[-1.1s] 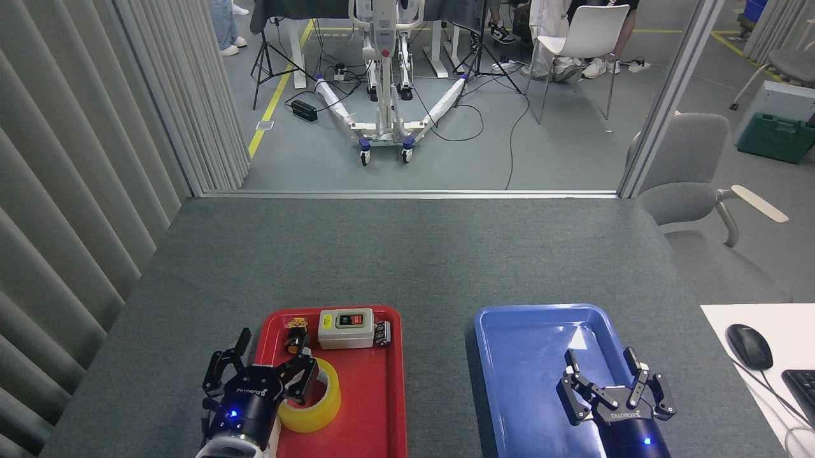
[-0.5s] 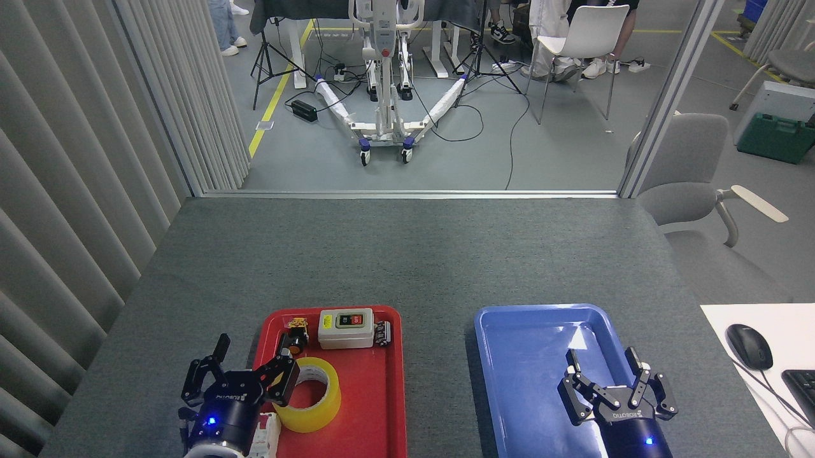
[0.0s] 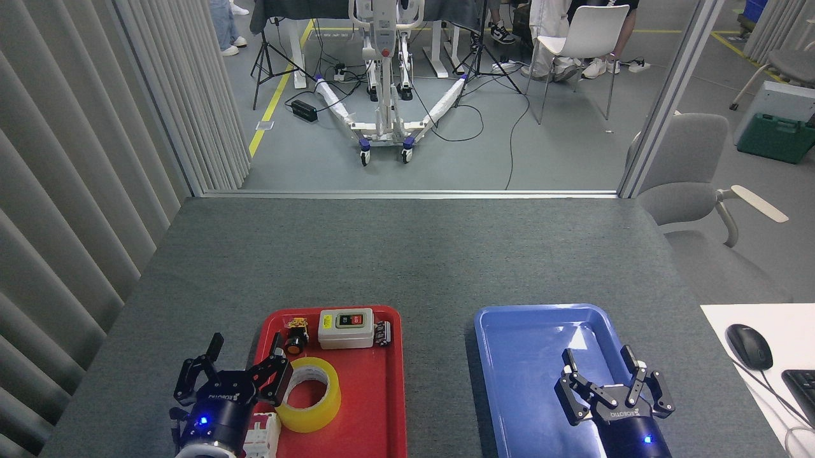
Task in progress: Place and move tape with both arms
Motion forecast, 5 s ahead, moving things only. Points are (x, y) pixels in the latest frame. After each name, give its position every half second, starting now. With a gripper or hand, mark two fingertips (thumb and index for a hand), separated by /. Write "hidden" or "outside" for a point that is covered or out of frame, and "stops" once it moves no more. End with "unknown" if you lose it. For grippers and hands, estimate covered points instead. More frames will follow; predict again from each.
yellow tape roll: (307, 394) (307, 394) (307, 394) (307, 394) (307, 394) (307, 394) (321, 391) (439, 357) (487, 351) (492, 353) (497, 365)
hand on the left: (279, 336)/(218, 335) (286, 341)/(245, 341) (309, 366)/(315, 365) (293, 387)/(306, 373) (285, 399)/(302, 388) (284, 399)/(302, 387) (294, 394)/(315, 377) (410, 363)/(430, 344) (457, 357)/(477, 341) (462, 359)/(481, 343) (467, 370)/(486, 354)
hand on the right: (567, 351)/(625, 347) (565, 353)/(624, 349) (565, 354)/(624, 349) (565, 355)/(624, 350) (565, 356)/(624, 351) (566, 357)/(625, 352) (567, 359)/(625, 354) (564, 362)/(620, 352) (585, 418)/(630, 379) (549, 446)/(583, 391) (510, 448)/(544, 390)
robot's left gripper: (221, 333)/(275, 332) (230, 333)/(280, 328) (269, 353)/(314, 361) (262, 353)/(303, 372) (265, 363)/(297, 385) (280, 369)/(301, 385) (307, 378)/(307, 378) (427, 330)/(427, 330) (478, 338)/(478, 338) (479, 339)/(479, 339) (485, 353)/(485, 353)
robot's right gripper: (622, 345)/(568, 350) (621, 347)/(567, 352) (620, 348)/(566, 353) (620, 349)/(566, 354) (620, 349)/(566, 355) (621, 351)/(567, 357) (622, 352)/(568, 358) (618, 352)/(565, 359) (617, 377)/(580, 416) (589, 390)/(557, 443) (540, 384)/(511, 441)

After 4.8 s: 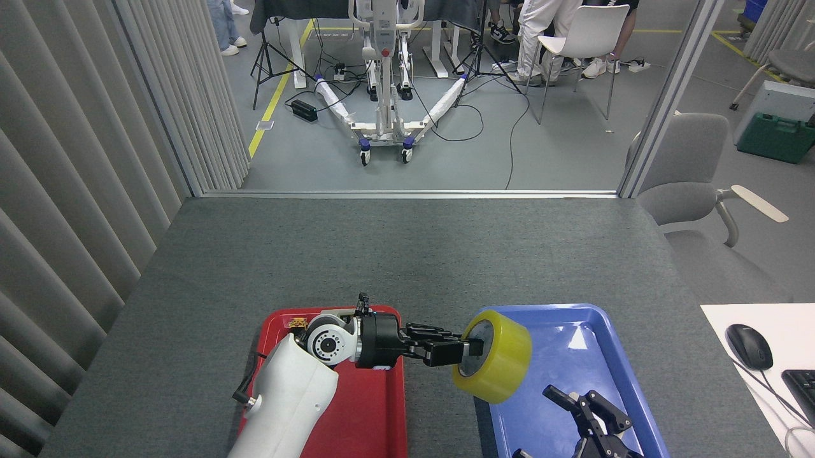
yellow tape roll: (493, 356) (502, 379) (507, 389) (545, 375) (582, 377) (597, 396) (569, 395) (559, 401) stops
hand on the left: (463, 363)/(483, 346) (472, 383)/(492, 367) (475, 390)/(497, 375) (402, 351)/(386, 335) (325, 340)/(279, 330) (270, 366)/(212, 367) (267, 358)/(207, 359) (261, 352)/(201, 353) (254, 350)/(192, 353) (242, 350)/(179, 354) (236, 352)/(173, 358)
hand on the right: (517, 452)/(546, 389) (498, 442)/(540, 392) (488, 430)/(535, 403) (519, 407)/(566, 386) (552, 403)/(594, 384) (571, 418)/(599, 400) (564, 424)/(565, 401) (566, 377)/(593, 358) (582, 349)/(642, 341) (591, 362)/(653, 361) (587, 369)/(645, 370)
robot's left gripper: (479, 341)/(479, 341) (490, 363)/(490, 363) (489, 365)/(497, 372) (438, 326)/(460, 339) (264, 332)/(312, 342) (214, 370)/(268, 367) (206, 355)/(261, 354) (205, 353)/(260, 351) (195, 349)/(251, 345) (175, 352)/(234, 347) (175, 355)/(232, 349)
robot's right gripper: (545, 390)/(517, 449) (529, 382)/(500, 431) (494, 413)/(491, 417) (514, 397)/(514, 397) (563, 399)/(563, 399) (578, 408)/(578, 408) (588, 399)/(555, 416) (590, 363)/(548, 381) (643, 339)/(587, 348) (648, 359)/(591, 362) (644, 369)/(591, 365)

